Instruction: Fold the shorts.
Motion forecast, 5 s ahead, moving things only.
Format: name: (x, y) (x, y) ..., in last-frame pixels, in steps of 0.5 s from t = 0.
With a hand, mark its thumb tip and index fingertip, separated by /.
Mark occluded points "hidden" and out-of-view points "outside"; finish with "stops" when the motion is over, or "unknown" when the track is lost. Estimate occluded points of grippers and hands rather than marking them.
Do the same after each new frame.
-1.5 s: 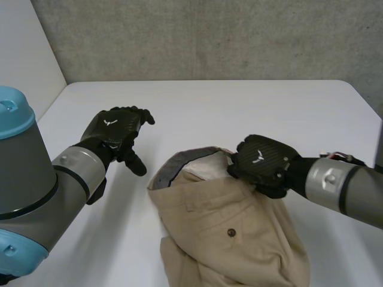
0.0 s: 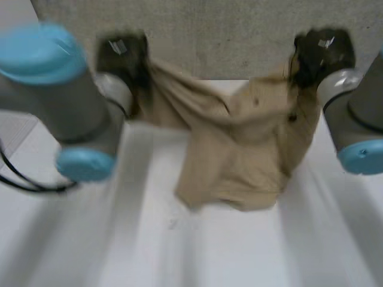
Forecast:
khaki shorts: (230, 135) (224, 130) (206, 158) (195, 178) (195, 178) (193, 178) (191, 176) (163, 132) (137, 106) (118, 157) (137, 173)
left robot hand: (145, 84)/(145, 60) (101, 49)/(104, 28) (106, 70)/(105, 31) (136, 150)/(140, 99) (174, 257)/(193, 203) (180, 271)/(196, 216) (178, 264)/(187, 220) outside outside (137, 39)/(142, 21) (161, 62)/(168, 35)
right robot hand: (296, 83)/(296, 60) (316, 57)/(321, 35) (279, 99)/(279, 58) (276, 143)/(261, 104) (284, 172)/(259, 144) (282, 173)/(259, 148) (267, 160)/(249, 142) outside outside (281, 154)/(267, 103) (268, 167)/(264, 126)

